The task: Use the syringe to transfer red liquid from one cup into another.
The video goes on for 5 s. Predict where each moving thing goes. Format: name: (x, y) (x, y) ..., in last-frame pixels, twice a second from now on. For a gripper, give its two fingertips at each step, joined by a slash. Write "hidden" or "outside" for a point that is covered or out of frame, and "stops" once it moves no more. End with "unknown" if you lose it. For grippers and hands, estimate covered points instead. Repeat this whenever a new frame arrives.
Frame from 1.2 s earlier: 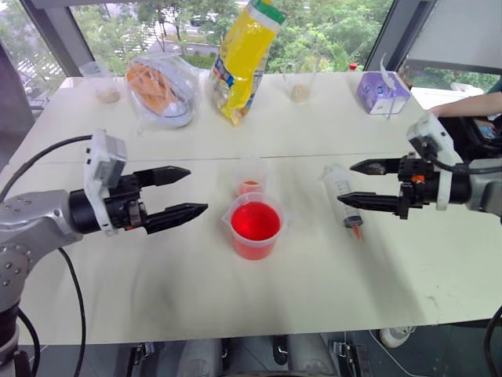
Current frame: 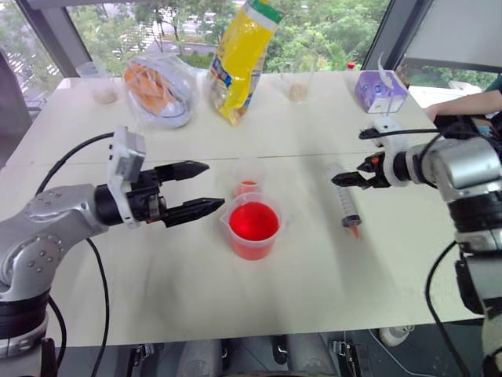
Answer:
clear plastic syringe with orange tip: (343, 199) (347, 198) (345, 171) (309, 128) (264, 159) (252, 185) (253, 190) (253, 192) (256, 185) (257, 179) (254, 176)
left gripper: (209, 167)/(225, 201) (211, 172)/(229, 206) (206, 164)/(224, 197) (205, 138)/(220, 171) (217, 132)/(227, 166) (231, 141)/(236, 179) (242, 152)/(244, 181) (249, 161)/(250, 167) (254, 149)/(255, 154) (256, 140)/(257, 145) (247, 131)/(250, 147)
right gripper: (356, 168)/(331, 180) (343, 181)/(328, 189) (333, 157)/(323, 163) (309, 111)/(287, 121) (272, 137)/(244, 155) (258, 164)/(233, 183) (259, 169)/(234, 189) (258, 172)/(233, 192) (263, 167)/(237, 187) (265, 164)/(239, 183) (262, 161)/(236, 182)

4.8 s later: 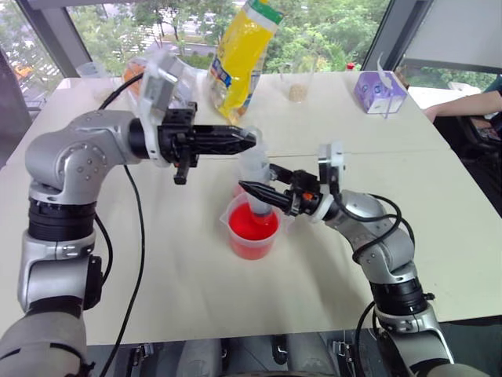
clear plastic syringe with orange tip: (256, 177) (250, 174) (250, 148) (247, 119) (247, 122) (247, 125) (245, 131) (244, 131) (246, 125) (256, 97) (336, 160)
left gripper: (256, 137)/(256, 143) (233, 120)/(240, 154) (216, 92)/(228, 126) (208, 57)/(225, 91) (228, 66)/(236, 81) (240, 74)/(242, 78) (238, 83)/(240, 87) (236, 89)/(241, 97) (230, 86)/(249, 115) (194, 106)/(211, 133) (202, 139)/(218, 168)
right gripper: (264, 163)/(238, 182) (258, 159)/(231, 181) (258, 133)/(232, 152) (254, 105)/(229, 120) (254, 109)/(229, 124) (253, 111)/(228, 127) (251, 114)/(227, 129) (250, 111)/(226, 128) (253, 104)/(230, 121) (264, 77)/(239, 89) (329, 145)/(318, 149)

